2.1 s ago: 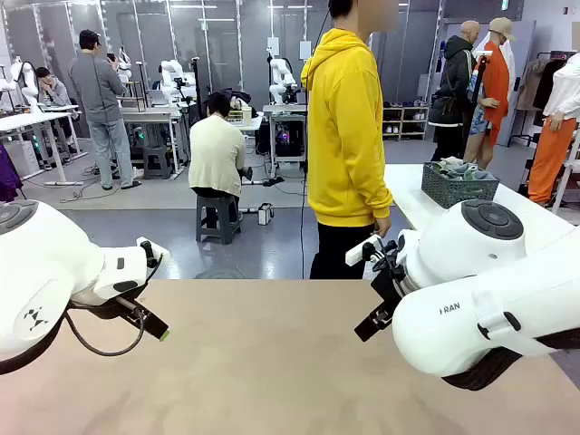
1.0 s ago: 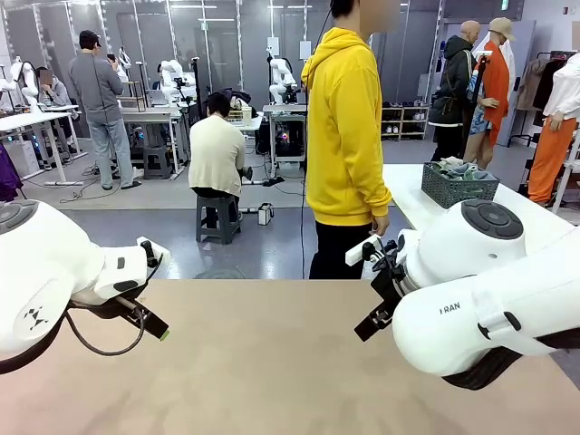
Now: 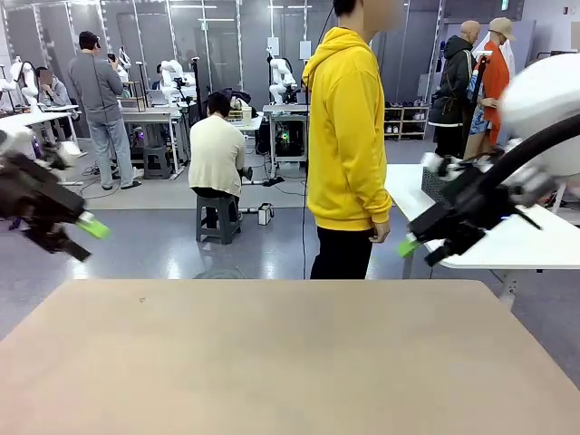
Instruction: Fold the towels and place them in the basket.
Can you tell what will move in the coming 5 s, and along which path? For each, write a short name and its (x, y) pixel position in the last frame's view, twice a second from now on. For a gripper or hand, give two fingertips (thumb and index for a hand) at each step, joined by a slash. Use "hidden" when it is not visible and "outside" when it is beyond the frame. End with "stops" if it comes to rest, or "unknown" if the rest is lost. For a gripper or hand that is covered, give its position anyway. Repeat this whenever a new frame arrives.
dark gray perforated basket: (459, 186) (459, 186) (459, 186) (459, 186) (459, 186) (459, 186) (458, 186) (450, 186) (432, 184) (442, 162) (452, 140)
green towel with white tag: (461, 180) (461, 180) (461, 180) (461, 180) (461, 180) (461, 180) (460, 181) (452, 182) (434, 179) (437, 171) (440, 163)
green towel: (462, 177) (462, 177) (462, 177) (462, 177) (462, 177) (462, 177) (461, 177) (453, 178) (435, 176) (437, 171) (438, 167)
gray towel: (451, 170) (451, 170) (451, 170) (451, 170) (451, 170) (451, 170) (450, 170) (444, 170) (433, 169) (432, 163) (430, 158)
light blue towel: (460, 173) (460, 173) (460, 173) (460, 173) (460, 173) (460, 173) (460, 173) (455, 173) (440, 170) (436, 165) (432, 161)
hand on the left: (384, 237)/(373, 242) (381, 237)/(369, 242) (377, 237)/(365, 242) (381, 231)/(371, 237) (382, 228)/(372, 234) (401, 212)/(394, 220) (458, 171)/(454, 183) (451, 182)/(444, 194) (444, 176)/(440, 188) (454, 156)/(452, 169) (464, 135)/(463, 150)
robot's left gripper: (107, 239)/(93, 258) outside outside stops
robot's right gripper: (424, 264)/(398, 254) (521, 254)/(516, 218) outside outside stops

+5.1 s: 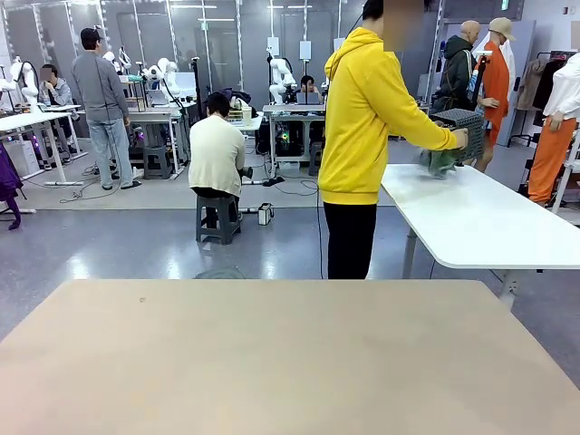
dark gray perforated basket: (454, 136) (464, 124) (464, 146) (465, 194) (491, 216) (529, 221) (545, 223) stops
green towel with white tag: (440, 161) (433, 166) (433, 166) (433, 166) (433, 166) (433, 166) (433, 166) (433, 166) (433, 166) (452, 141) (470, 116)
gray towel: (430, 157) (417, 159) stops
hand on the left: (466, 131)/(465, 146) (474, 117)/(474, 132) (479, 134)/(481, 146) (479, 184)/(484, 197) (459, 214)/(462, 227) (387, 238)/(384, 247) (365, 243)/(358, 251) (376, 237)/(368, 244) (388, 230)/(378, 237) (383, 228)/(374, 235) (378, 225)/(370, 233)
hand on the right: (440, 122)/(445, 126) outside outside outside (475, 183)/(482, 185) (510, 188)/(522, 191) (502, 179)/(514, 181) (465, 161)/(474, 161) (428, 143)/(434, 141) (446, 113)/(452, 109) (464, 82)/(470, 76)

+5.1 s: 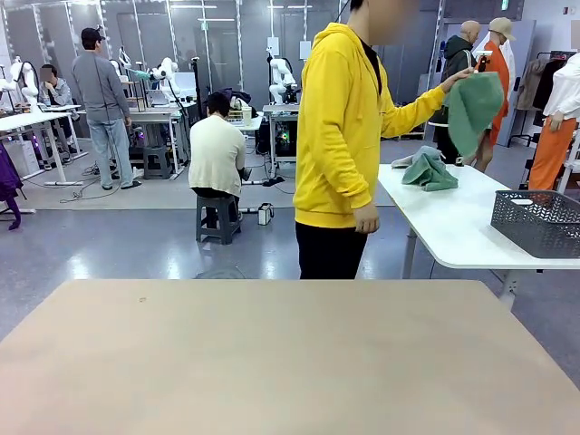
green towel with white tag: (474, 111) (378, 173) (311, 229) (292, 235) (276, 250) (269, 296) (275, 358) (277, 352) stops
hand on the left: (377, 225)/(370, 233) (406, 150)/(411, 165) (306, 208)/(299, 216) (258, 203)/(256, 212) (217, 192)/(218, 203) (198, 209)/(195, 220) (215, 304)/(203, 315) (235, 285)/(223, 291) (246, 276)/(237, 283) (278, 275)/(268, 282) (337, 252)/(327, 259)
hand on the right: (468, 76)/(474, 70) (401, 126)/(405, 134) (339, 185)/(333, 201) (337, 202)/(339, 212) (343, 203)/(347, 209) (352, 213)/(355, 221) (341, 303)/(349, 310) (349, 277)/(357, 285) (350, 245)/(353, 253) (353, 222)/(356, 229) (370, 195)/(375, 200)
robot's left gripper: outside outside outside outside outside outside outside outside outside (17, 311)/(50, 274) (30, 356)/(67, 310)
robot's right gripper: outside outside outside outside outside outside outside (576, 246)/outside (517, 231)/(531, 220) (462, 271)/(492, 298) (443, 283)/(466, 325)

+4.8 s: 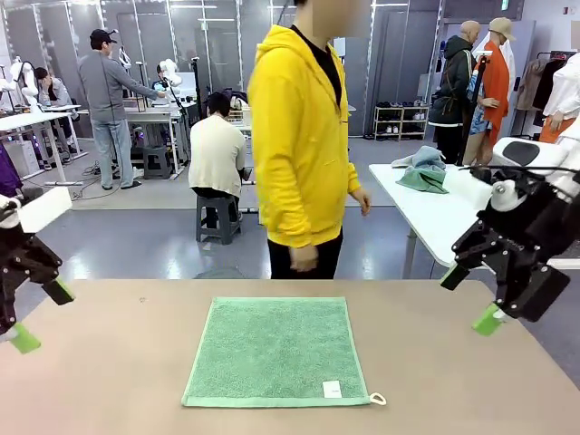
green towel: (429, 180) (429, 180) (429, 180) (429, 180) (419, 167) (412, 163) (444, 156) (470, 162) (439, 200) stops
hand on the left: (314, 264)/(304, 271) (372, 236)/(362, 242) (392, 247)/(381, 254) (433, 186)/(433, 195) (423, 158)/(426, 168) (430, 162)/(428, 172) (466, 139)/(465, 151) (468, 136)/(466, 149) (429, 185)/(426, 196) (438, 193)/(435, 204) (447, 200)/(443, 211)
hand on the right: (362, 208)/(365, 215) (382, 177)/(391, 177) (395, 179)/(401, 180) outside (410, 147)/(420, 143) (415, 138)/(422, 134) (436, 129)/(443, 125) (437, 130)/(444, 127) (405, 162)/(411, 163) outside outside
robot's left gripper: (31, 347)/(67, 302) (29, 356)/(66, 310) (42, 356)/(77, 309) (128, 362)/(148, 312) (162, 391)/(180, 341) (171, 413)/(183, 365) (179, 422)/(189, 375) (180, 426)/(188, 381) (183, 432)/(190, 387) (185, 432)/(190, 402) (188, 424)/(191, 405)
robot's right gripper: (446, 289)/(476, 330) (441, 283)/(464, 325) (430, 283)/(454, 327) (387, 305)/(404, 354) (372, 318)/(388, 365) (361, 334)/(375, 379) (361, 352)/(372, 397) (362, 376)/(370, 420) (358, 380)/(364, 425) (358, 387)/(362, 427) (356, 393)/(358, 421)

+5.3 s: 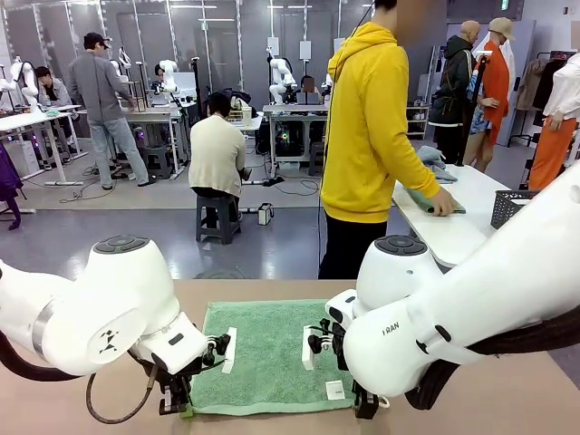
green towel with white tag: (274, 358) (275, 360) (276, 358) (276, 350) (278, 347) (282, 349) (285, 351) (285, 350) stops
green towel: (433, 199) (430, 191) (428, 187) hidden hidden hidden (472, 243) stops
hand on the left: (452, 205)/(448, 216) (447, 183)/(443, 193) (444, 169)/(440, 179) outside outside outside (487, 238)/(479, 246) (458, 211)/(452, 218) (429, 183)/(425, 191) (415, 171)/(413, 180) (425, 175)/(424, 185)
hand on the right: outside outside (404, 179)/(411, 182) outside outside outside outside outside outside (415, 167)/(421, 164) (422, 163)/(429, 163)
robot's left gripper: (190, 415)/(191, 410) (190, 413)/(190, 410) (194, 397)/(195, 394) (188, 359)/(189, 357) (197, 328)/(198, 326) (202, 329)/(202, 327) (209, 322)/(209, 321) (207, 322)/(207, 321) (222, 319)/(222, 318) (219, 320)/(218, 319) (216, 322)/(215, 317)
robot's right gripper: (356, 403)/(356, 407) (356, 401)/(356, 407) (360, 400)/(361, 406) (353, 351)/(354, 357) (349, 325)/(350, 330) (359, 325)/(359, 329) (358, 323)/(358, 328) (357, 322)/(357, 326) (353, 322)/(352, 326) stops

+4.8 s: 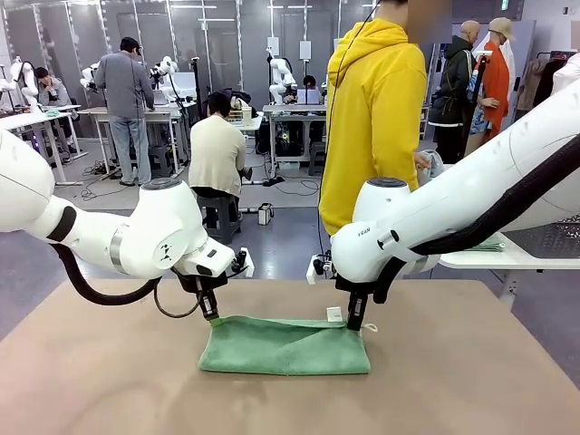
gray towel: (422, 167) (422, 172) (420, 175) (416, 173) (442, 159) (467, 160) (440, 192) (433, 197) (433, 197) (432, 196) (429, 194)
hand on the left: (421, 178)/(420, 188) (430, 170)/(428, 181) (432, 163)/(431, 174) (426, 163)/(427, 174) (461, 148)/(461, 158) (492, 139)/(491, 150) (451, 181)/(450, 192) (452, 190)/(450, 200) (463, 199)/(463, 211) (459, 200)/(459, 211) (440, 196)/(440, 206)
hand on the right: (422, 166)/(430, 165) (422, 160)/(429, 160) (421, 156)/(429, 158) outside outside (468, 106)/(476, 101) outside outside outside outside outside
robot's left gripper: (218, 322)/(217, 320) (217, 322)/(213, 307) (217, 321)/(209, 296) (214, 323)/(204, 296) (213, 326)/(204, 298) (208, 320)/(194, 295) (172, 329)/(149, 309) (131, 349)/(107, 330) stops
robot's right gripper: (352, 324)/(352, 328) (351, 305)/(346, 332) (354, 302)/(349, 328) (361, 291)/(354, 320) (360, 291)/(353, 320) (376, 281)/(360, 307) (399, 308)/(366, 324) (387, 329)/(349, 333) (383, 332)/(345, 334) (383, 337)/(345, 337) (380, 339)/(348, 337)

